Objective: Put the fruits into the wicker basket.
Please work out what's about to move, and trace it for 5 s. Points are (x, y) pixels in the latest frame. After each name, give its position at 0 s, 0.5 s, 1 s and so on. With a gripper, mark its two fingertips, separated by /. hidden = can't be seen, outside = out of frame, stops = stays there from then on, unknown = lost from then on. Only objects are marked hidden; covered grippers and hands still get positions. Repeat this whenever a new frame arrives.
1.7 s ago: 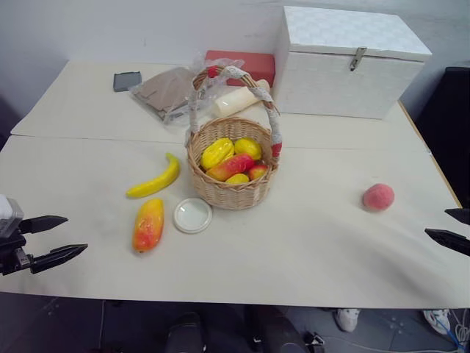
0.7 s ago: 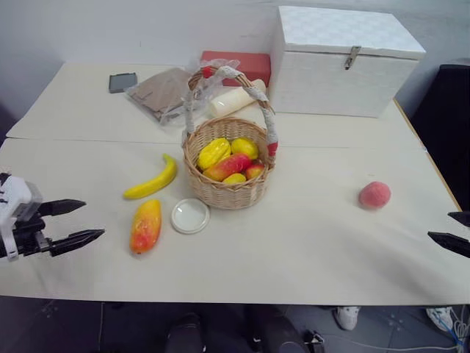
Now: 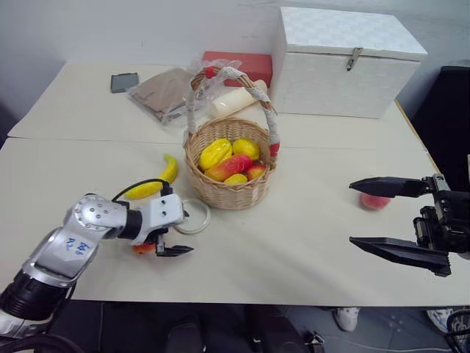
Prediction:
white round lid: (192, 216) (196, 215) (201, 214) (74, 190) (26, 222) (25, 225) (27, 224) hidden hidden (30, 222) (32, 221)
yellow-red mango: (146, 227) (145, 226) (143, 226) (142, 227) (145, 225) (149, 222) (151, 221) (190, 186) (230, 165) (249, 166) (252, 166)
yellow banana: (158, 182) (157, 183) (156, 183) (155, 183) (157, 181) (162, 179) (163, 179) (169, 176) stops
pink peach: (375, 196) (375, 196) (374, 196) (373, 196) (378, 198) (381, 200) (381, 201) hidden hidden hidden (390, 204)
wicker basket: (231, 158) (234, 159) (237, 160) (235, 160) (239, 158) (243, 158) (244, 158) (249, 158) stops
left gripper: (189, 215)/(194, 249) (196, 221)/(199, 243) (203, 227)/(204, 236) (85, 199)/(88, 204) (43, 229)/(47, 232) (104, 214)/(125, 220) (147, 217)/(163, 223) (190, 182)/(204, 197) (223, 152)/(240, 174) (186, 153)/(203, 179) (117, 165)/(131, 193)
right gripper: (349, 185)/(349, 238) (341, 180)/(341, 232) (334, 174)/(334, 227) (319, 167)/(323, 219) (310, 161)/(315, 211) (316, 173)/(321, 221) (311, 179)/(313, 229) (313, 167)/(310, 217) (316, 153)/(307, 202) (315, 146)/(303, 193) (311, 147)/(302, 194)

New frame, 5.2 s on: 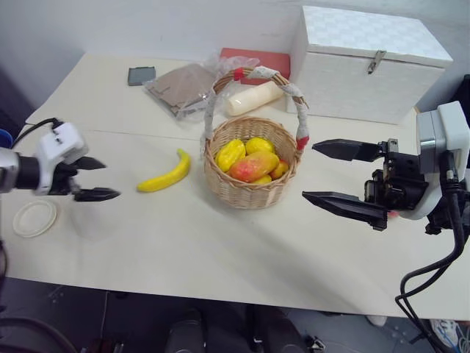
white round lid: (35, 218) (32, 220) hidden hidden (34, 219) (44, 209) (34, 223) (35, 224) (33, 226) hidden (23, 224)
yellow-red mango: (254, 166) (253, 166) (249, 165) (254, 165) (255, 165) (262, 165) (253, 165) (254, 165) (252, 165) (244, 165) (243, 164)
yellow banana: (170, 176) (168, 176) (149, 185) (205, 149) (241, 144) (254, 148) (244, 149) (245, 149) (243, 149) (237, 149) (237, 147)
pink peach: (390, 204) hidden hidden hidden hidden (397, 208) (385, 200) (389, 200) (392, 197) (341, 184) (245, 146)
wicker basket: (251, 158) (249, 157) (245, 157) (251, 157) (251, 157) (257, 158) (248, 159) (249, 159) (246, 159) (240, 158) (240, 156)
left gripper: (107, 166)/(121, 193) (156, 165)/(167, 187) (144, 181)/(152, 195) (195, 150)/(203, 165) (234, 134)/(243, 155) (218, 149)/(220, 179) (237, 148)/(235, 190) (249, 146)/(248, 191) (250, 142)/(251, 188) (219, 139)/(226, 180) (186, 129)/(198, 167)
right gripper: (311, 147)/(302, 193) (310, 151)/(300, 197) (310, 153)/(300, 198) (315, 155)/(304, 200) (318, 154)/(304, 197) (381, 185)/(356, 211) (451, 213)/(419, 224) (431, 206)/(404, 213) (401, 188)/(381, 191) (346, 168)/(325, 179) (250, 124)/(227, 142)

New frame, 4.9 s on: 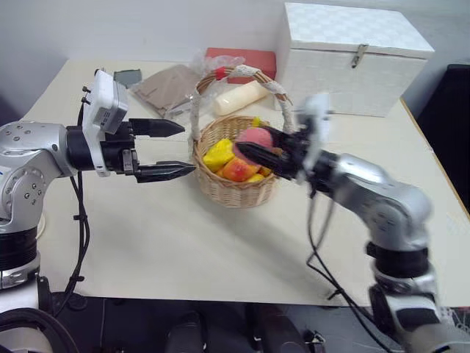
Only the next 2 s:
yellow-red mango: (244, 164) (242, 162) (241, 161) (242, 160) (272, 152)
yellow banana: (238, 147) (236, 145) (234, 143) (235, 141) (266, 129)
pink peach: (253, 145) (212, 151) (208, 149) (210, 146) (243, 129)
wicker basket: (240, 157) (238, 154) (237, 154) (238, 152) (271, 140)
left gripper: (185, 129)/(197, 167) (188, 127)/(201, 165) (197, 124)/(209, 161) (202, 119)/(214, 158) (211, 116)/(222, 156)
right gripper: (257, 126)/(235, 145) (224, 112)/(197, 132) (286, 118)/(258, 136) (298, 119)/(276, 129) (325, 112)/(312, 117)

